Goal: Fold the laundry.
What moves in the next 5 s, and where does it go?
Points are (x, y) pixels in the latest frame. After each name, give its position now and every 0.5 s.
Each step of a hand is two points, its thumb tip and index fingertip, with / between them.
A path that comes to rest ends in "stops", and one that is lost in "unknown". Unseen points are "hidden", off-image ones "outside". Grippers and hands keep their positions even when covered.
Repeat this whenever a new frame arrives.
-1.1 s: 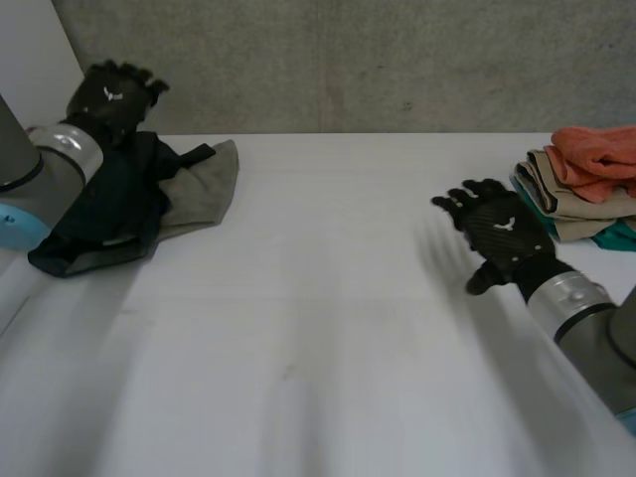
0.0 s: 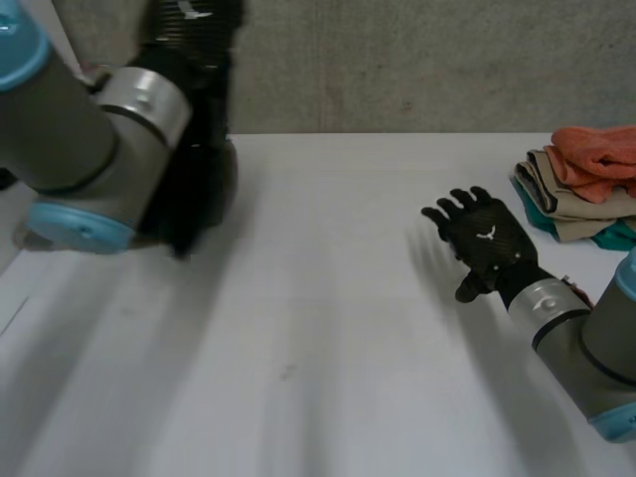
dark navy shorts: (189, 164) (235, 202) (281, 240) (318, 268) (318, 254) (313, 129) (338, 246) (348, 295) (348, 295) (348, 298) (354, 306)
left black robot hand: (225, 58)/(234, 8) (197, 137)/(218, 91) (170, 217)/(203, 174) (152, 271)/(191, 232) (171, 218)/(194, 189) outside (235, 148)/(249, 64) (201, 156)/(221, 58) (225, 361)/(263, 275) (246, 435)/(288, 359) (254, 415)/(294, 348)
right black robot hand: (460, 297)/(424, 212) (424, 330)/(398, 247) (387, 364)/(373, 282) (361, 379)/(353, 302) (379, 320)/(362, 260) outside (447, 159)/(452, 68) (464, 164)/(453, 66) (481, 298)/(443, 237) (491, 335)/(462, 294) (502, 331)/(475, 294)

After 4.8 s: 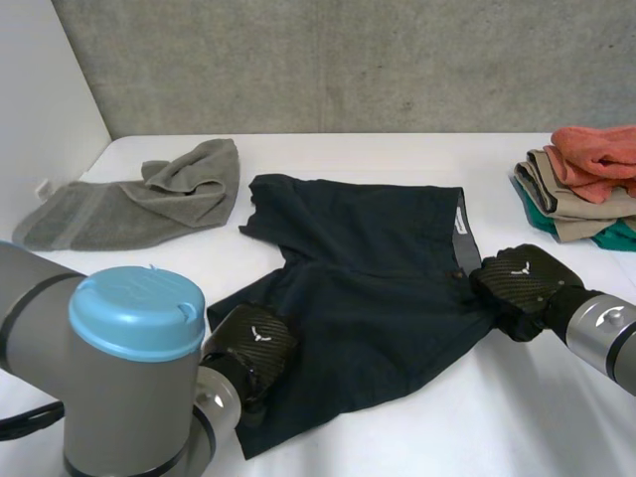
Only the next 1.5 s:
dark navy shorts: (348, 301) (363, 314) (378, 327) (390, 338)
left black robot hand: (252, 419)/(294, 348) (255, 408)/(293, 349) (258, 397)/(293, 349) (260, 388)/(292, 350)
right black robot hand: (500, 325)/(473, 286) (506, 340)/(478, 305) (512, 355)/(483, 323) (517, 368)/(487, 338)

